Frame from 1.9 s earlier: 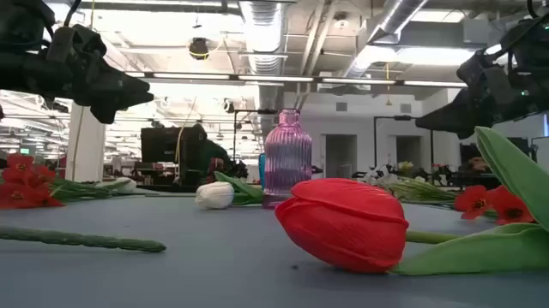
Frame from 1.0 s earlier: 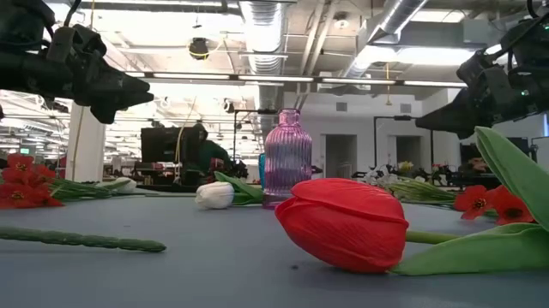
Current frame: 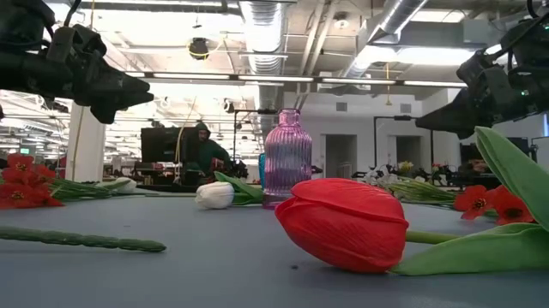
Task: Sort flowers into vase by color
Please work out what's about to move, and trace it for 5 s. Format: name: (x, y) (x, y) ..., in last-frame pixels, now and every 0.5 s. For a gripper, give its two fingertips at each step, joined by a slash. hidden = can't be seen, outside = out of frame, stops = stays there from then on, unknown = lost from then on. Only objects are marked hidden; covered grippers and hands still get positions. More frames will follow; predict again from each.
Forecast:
red poppy bunch: (45, 185) (45, 185) (45, 185) (45, 185) (45, 185) (45, 185) (45, 185) (45, 185) (52, 186) (90, 182) (137, 140)
robot's left gripper: (152, 99)/(149, 91) (152, 99)/(149, 91) (151, 100)/(148, 89) (149, 101)/(147, 89) (136, 106)/(142, 100) (151, 132)/(147, 135) (122, 168)/(105, 169) (121, 190)/(104, 188) (115, 196)/(103, 193) (109, 193)/(108, 193) (125, 162)/(125, 162)
robot's right gripper: (417, 127)/(416, 128) (417, 127)/(416, 127) (417, 127)/(416, 127) (412, 105)/(412, 106) (412, 80)/(412, 81) (405, 91)/(405, 92) (408, 90)/(407, 91) (407, 91)/(407, 91) (407, 90)/(406, 91) (407, 90)/(406, 91) (407, 86)/(405, 87)

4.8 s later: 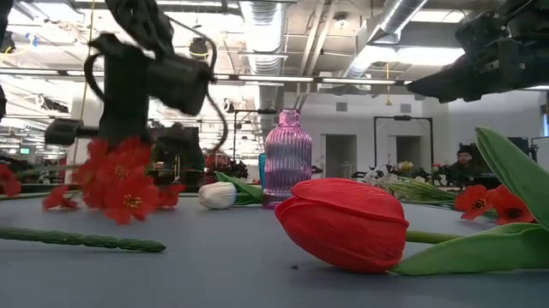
red poppy bunch: (116, 179) (169, 81) (219, 9) (259, 10) (261, 10) (258, 11) (263, 25) (276, 48) (281, 62) stops
robot's left gripper: (122, 180)/(122, 180) (151, 107)/(151, 107) (231, 18)/(231, 18) (270, 40)/(270, 40) (273, 33)/(273, 33) (268, 46)/(268, 46) (274, 70)/(274, 70) (277, 92)/(278, 91) (254, 104)/(253, 96) (202, 80)/(195, 70) (213, 42)/(208, 33)
robot's right gripper: (407, 88)/(406, 89) (406, 85)/(405, 85) (406, 83)/(405, 84) (406, 82)/(405, 83) (407, 84)/(406, 84) (407, 86)/(406, 86) (408, 80)/(407, 81) (415, 78)/(413, 79) (415, 78)/(413, 79) (428, 100)/(426, 100) (422, 66)/(420, 67)

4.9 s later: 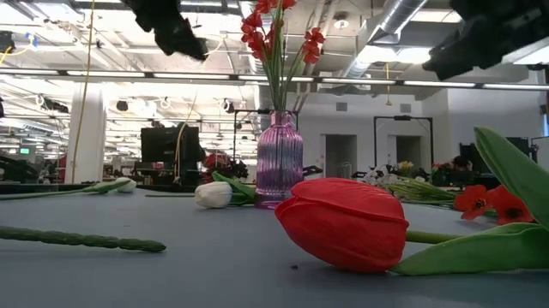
red poppy bunch: (487, 203) (487, 203) (487, 203) (481, 179) (465, 121) (449, 63) (376, 16) (363, 14) (341, 17) (322, 18) (312, 26)
robot's left gripper: (206, 56)/(202, 47) (195, 60)/(191, 51) (192, 66)/(186, 58) (191, 69)/(186, 61) (190, 69)/(183, 60) (189, 70)/(182, 60) (189, 70)/(182, 61) (189, 73)/(184, 65) stops
robot's right gripper: (424, 66)/(422, 67) (418, 102)/(416, 102) (449, 153)/(433, 149) (467, 189)/(442, 187) (465, 213)/(452, 212) (421, 143)/(419, 143) outside outside (337, 7)/(336, 8) (314, 30)/(314, 31) (308, 41)/(308, 43)

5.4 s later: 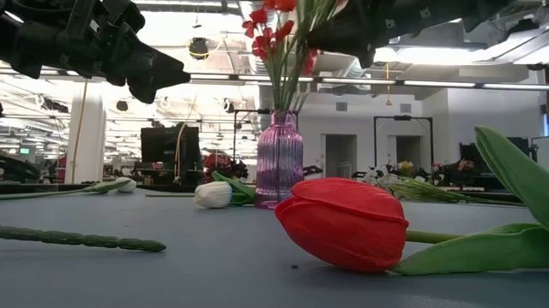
red poppy bunch: (305, 33) (302, 47) stops
red tulip: (433, 224) (433, 224) (433, 224) (433, 224) (433, 224) (436, 225) (449, 229) (451, 229) (449, 175) (443, 40) (364, 8)
robot's left gripper: (189, 76)/(183, 67) (189, 76)/(183, 67) (188, 78)/(182, 69) (190, 72)/(184, 63) (181, 74)/(172, 62) (179, 69)/(170, 57) (179, 69)/(170, 57) (167, 74)/(151, 62) (171, 78)/(155, 67) (175, 82)/(161, 71) (175, 51)/(159, 36)
robot's right gripper: (308, 38)/(309, 45) (340, 71)/(338, 87) (444, 113)/(433, 131) outside outside outside outside outside outside outside outside

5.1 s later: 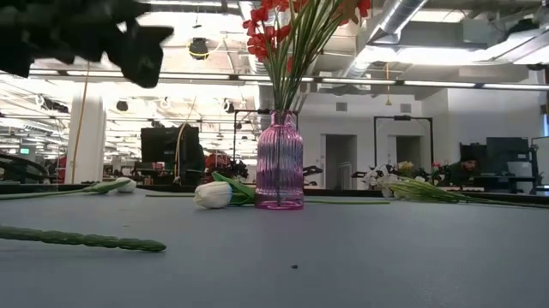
red tulip: (345, 7) (240, 13) (243, 13) (249, 13) (261, 13) (264, 13) (267, 13) (271, 15) (273, 17) stops
robot's left gripper: (169, 24)/(150, 5) outside outside outside outside outside outside outside (274, 10)/(274, 10) (273, 12)/(273, 12) (271, 21)/(271, 21)
robot's right gripper: outside outside outside outside outside outside outside/(449, 9) (438, 14)/(436, 35) (433, 27)/(432, 46) stops

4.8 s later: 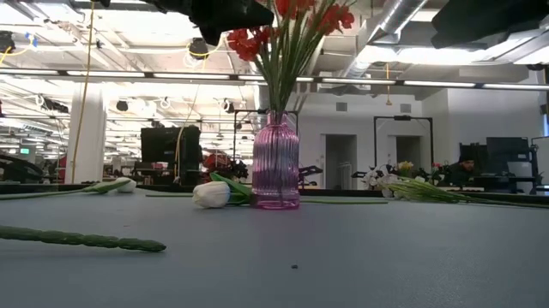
red tulip: (270, 19) (275, 23) (280, 27) (274, 36) (269, 41) stops
robot's left gripper: (271, 18)/(271, 18) (273, 26)/(273, 26) (284, 37)/(284, 37) (275, 50)/(275, 50) (271, 76)/(273, 69) (239, 93)/(235, 87) (178, 80)/(169, 72) (188, 49)/(183, 43) (189, 109)/(191, 106) (200, 170)/(203, 169) (200, 197)/(203, 197)
robot's right gripper: (434, 28)/(432, 46) (432, 24)/(431, 44) (439, 22)/(437, 43) (429, 84)/(430, 100) (420, 61)/(421, 82) (424, 36)/(423, 61) (426, 42)/(424, 65) (428, 45)/(425, 69) (430, 45)/(426, 70) (421, 45)/(419, 73) (420, 51)/(418, 76)

